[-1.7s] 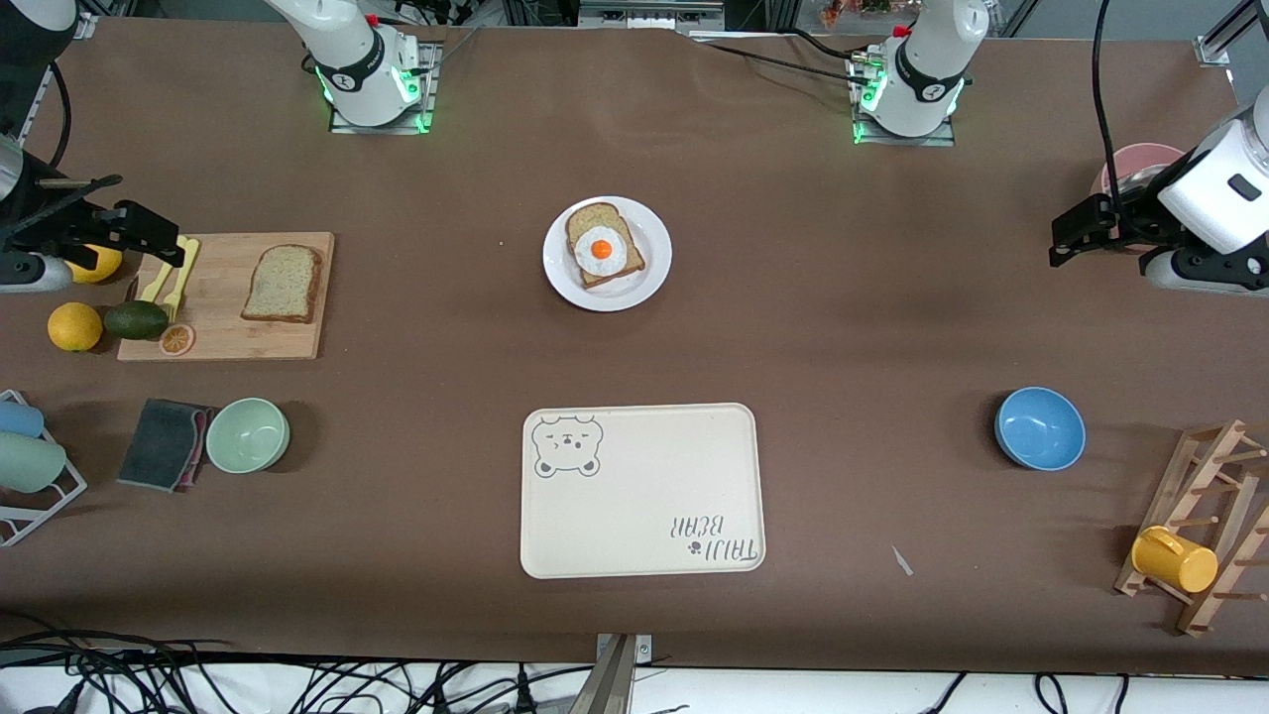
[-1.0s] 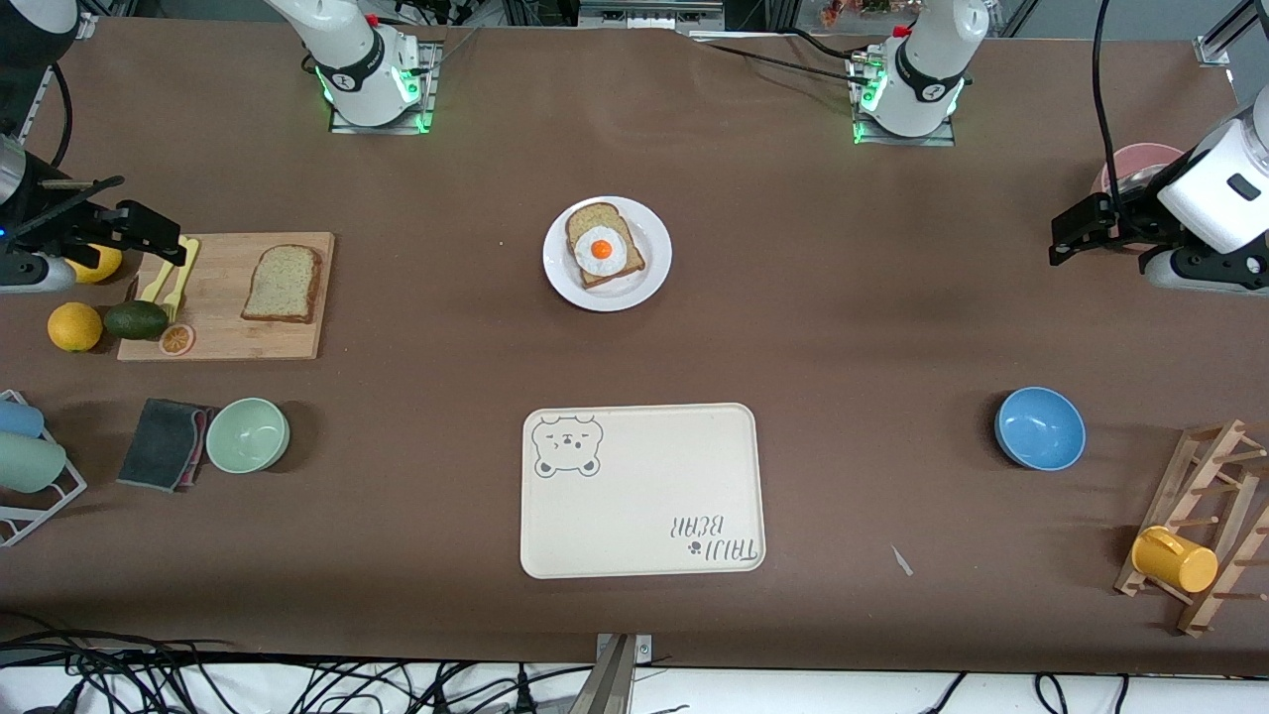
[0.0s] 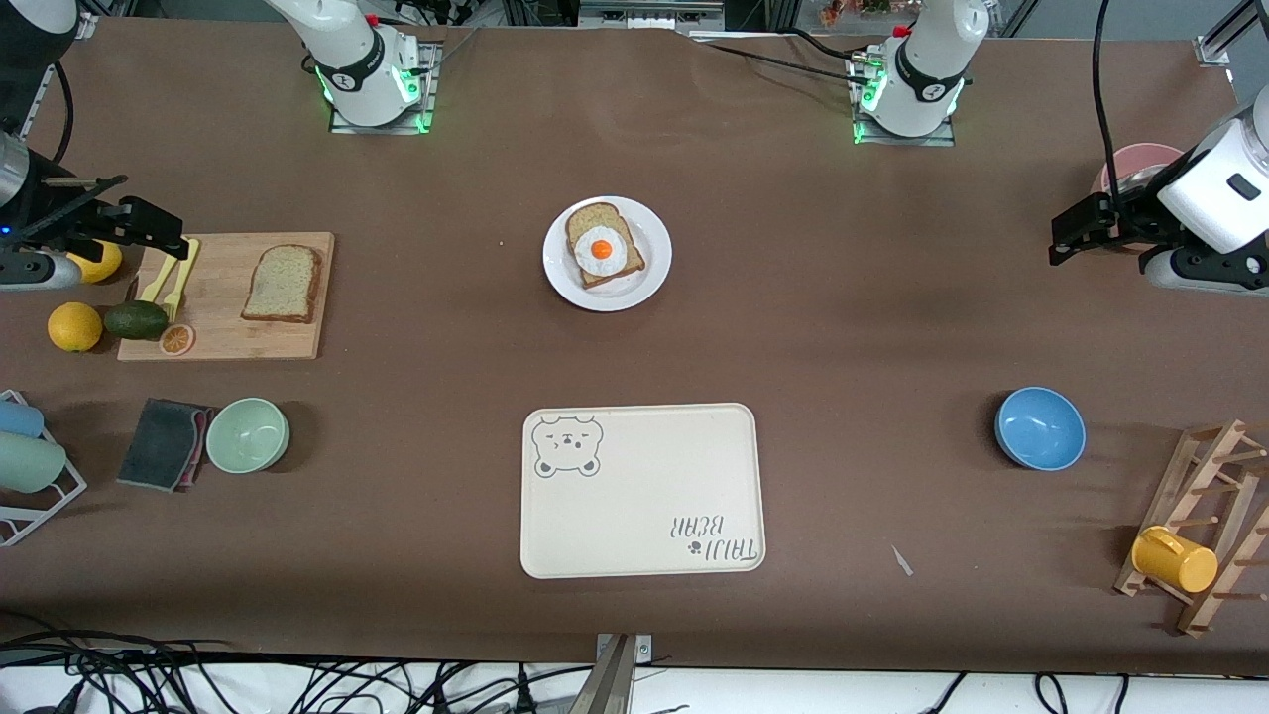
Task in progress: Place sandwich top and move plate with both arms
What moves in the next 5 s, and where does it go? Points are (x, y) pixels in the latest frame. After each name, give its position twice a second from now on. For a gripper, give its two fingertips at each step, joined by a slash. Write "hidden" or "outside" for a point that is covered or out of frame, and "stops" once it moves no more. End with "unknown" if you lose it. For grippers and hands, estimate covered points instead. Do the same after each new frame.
plain bread slice: (283, 284) (283, 284) (283, 284) (283, 284) (283, 284) (283, 284) (283, 284) (283, 284) (283, 284) (278, 275) (399, 247)
robot's right gripper: (105, 254)/(183, 252) (131, 256)/(206, 253) (181, 281)/(248, 277) (248, 282)/(304, 280) (250, 284)/(303, 284) (267, 291)/(312, 295) (281, 289)/(320, 294) (289, 290)/(315, 293) (302, 290)/(305, 291) (300, 278)/(302, 278) (411, 256)/(414, 256)

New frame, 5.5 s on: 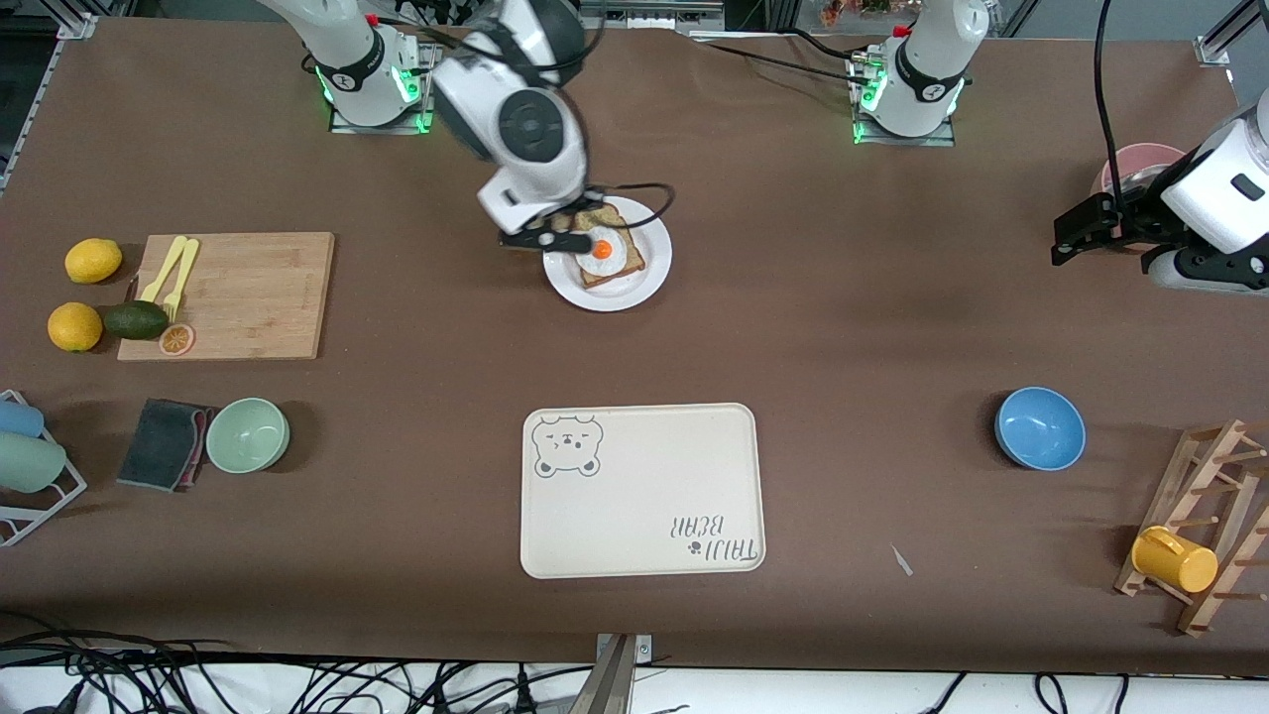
plain bread slice: (577, 220) (591, 234) stops
robot's left gripper: (1056, 256)/(1139, 264) (1057, 256)/(1140, 264) (1053, 257)/(1135, 265) (1053, 256)/(1134, 264) (1044, 240)/(1124, 248) (940, 251)/(998, 265) (846, 282)/(885, 292) (762, 286)/(786, 296) (689, 263)/(706, 277) (664, 255)/(677, 271) (651, 251)/(663, 267)
robot's right gripper: (564, 206)/(566, 207) (602, 211)/(604, 211) (612, 229)/(615, 229) (592, 239)/(633, 242) (543, 285)/(599, 297) (431, 308)/(493, 323) (236, 279)/(305, 287) (87, 218)/(163, 226) (71, 238)/(145, 250) (83, 242)/(157, 251) (72, 235)/(147, 243)

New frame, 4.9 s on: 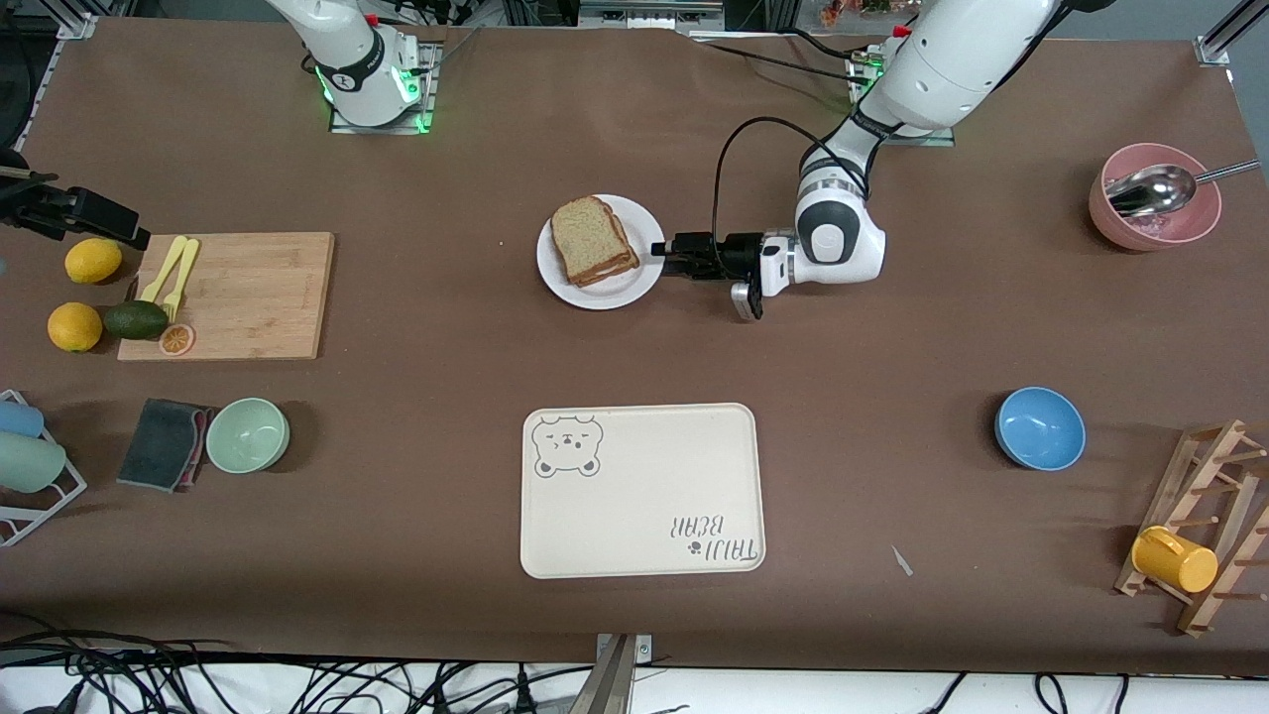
plain bread slice: (591, 238) (591, 238) (590, 238) (588, 238) (588, 245) (587, 256) (580, 265) (582, 293) (587, 328) (605, 379) (627, 423)
white round plate: (601, 252) (601, 252) (600, 252) (599, 250) (598, 251) (595, 254) (588, 265) (590, 292) (595, 326) (613, 373) (633, 415)
bread slice with fried egg: (597, 244) (597, 244) (597, 244) (595, 244) (593, 245) (590, 248) (584, 259) (585, 285) (589, 318) (606, 365) (626, 408)
robot's left gripper: (651, 250)/(662, 266) (654, 255)/(666, 271) (652, 258)/(665, 273) (648, 259)/(654, 266) (650, 262)/(651, 263) (649, 264)/(650, 265) (643, 275)/(644, 276) (643, 296)/(644, 297) (657, 334)/(658, 335) (674, 392)/(675, 393) (706, 425)/(707, 426)
robot's right gripper: (68, 233)/(144, 242) (92, 246)/(165, 253) (94, 263)/(167, 270) (100, 280)/(174, 285) (85, 289)/(161, 295) (109, 303)/(183, 308) (107, 308)/(182, 310) (104, 315)/(180, 316) (105, 316)/(181, 318) (118, 318)/(194, 318) (119, 317)/(195, 316)

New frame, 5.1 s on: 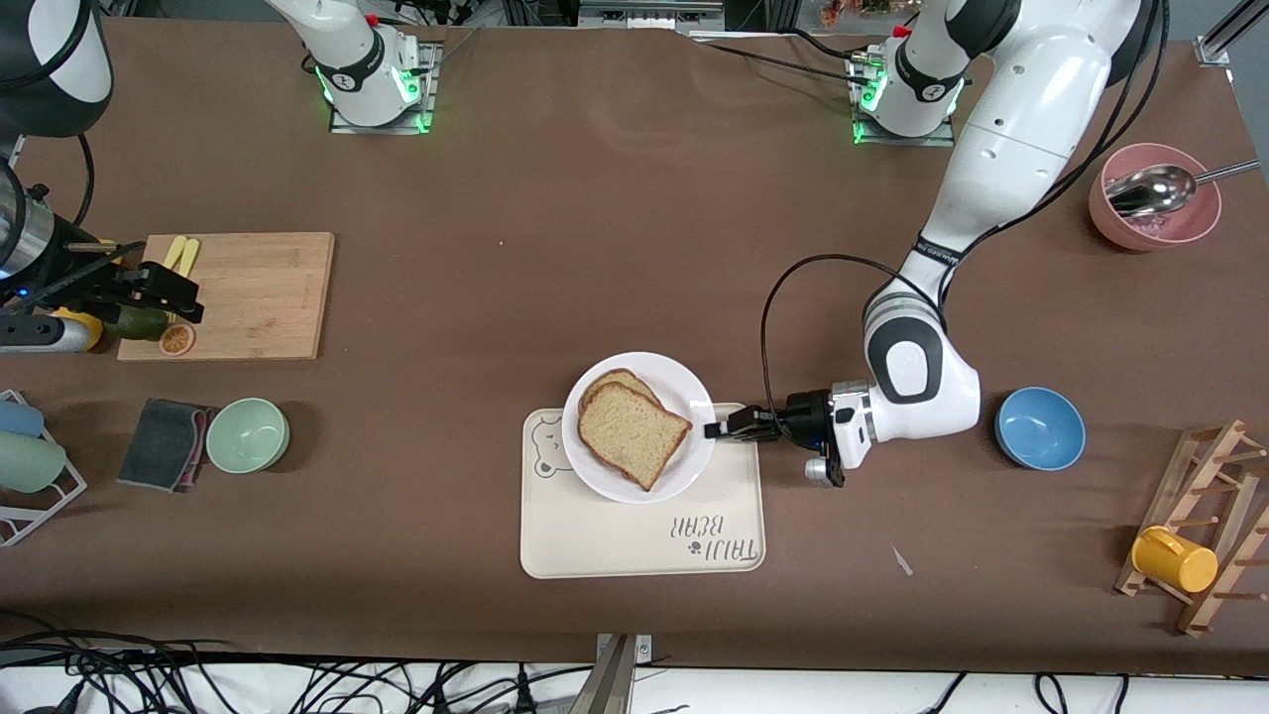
plain bread slice: (632, 434) (640, 461) (643, 471) stops
white round plate: (638, 426) (646, 453) (649, 463) stops
bread slice with fried egg: (631, 418) (638, 445) (641, 457) stops
robot's left gripper: (705, 431)/(705, 432) (710, 455)/(711, 456) (709, 465)/(710, 465) (711, 468)/(712, 468) (711, 470)/(713, 471) (707, 466)/(722, 474) (723, 463)/(746, 475) (747, 444)/(781, 459) (810, 411)/(858, 434) (908, 350)/(971, 378) (986, 285)/(1065, 309)
robot's right gripper: (120, 316)/(196, 315) (126, 300)/(200, 302) (124, 298)/(198, 300) (130, 291)/(203, 292) (123, 287)/(198, 288) (116, 289)/(190, 292) (115, 289)/(190, 293) (106, 289)/(183, 294) (101, 293)/(180, 292) (91, 296)/(171, 294) (91, 296)/(171, 294)

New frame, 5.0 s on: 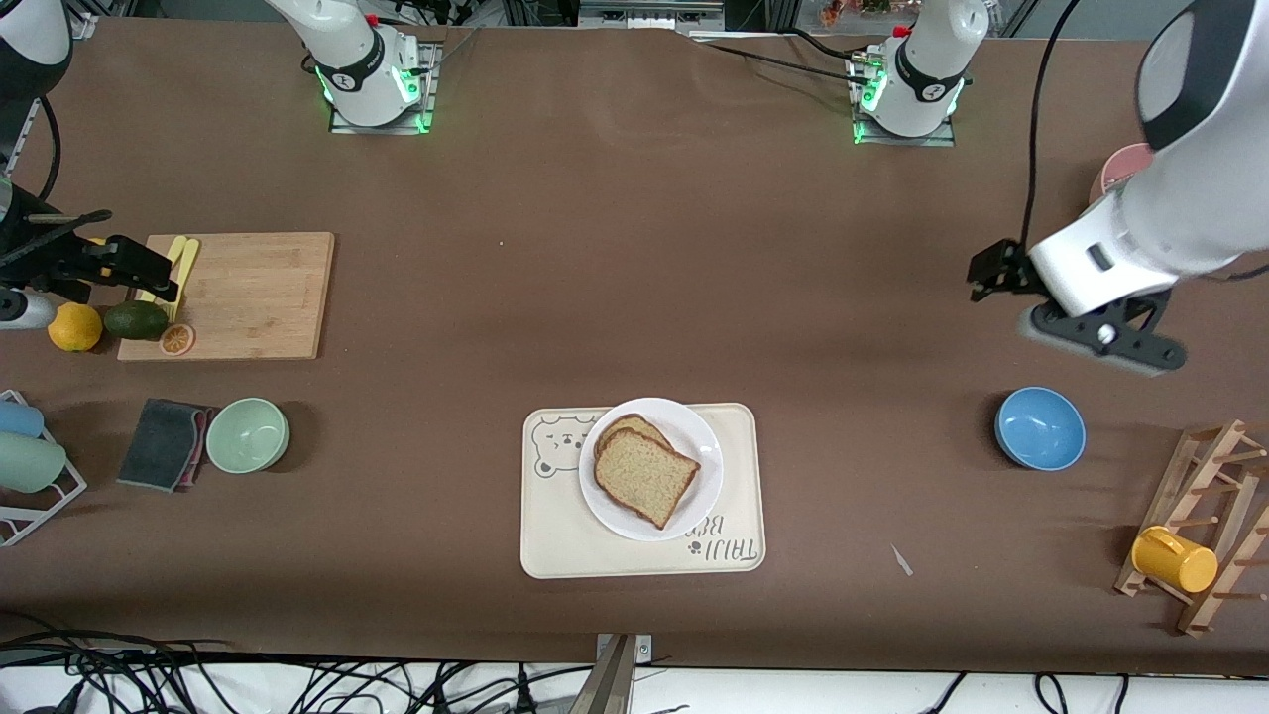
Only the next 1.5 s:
robot's left gripper: (981, 290)/(1060, 314) (1065, 244)/(1150, 258) (1056, 237)/(1139, 247) (1048, 237)/(1129, 247)

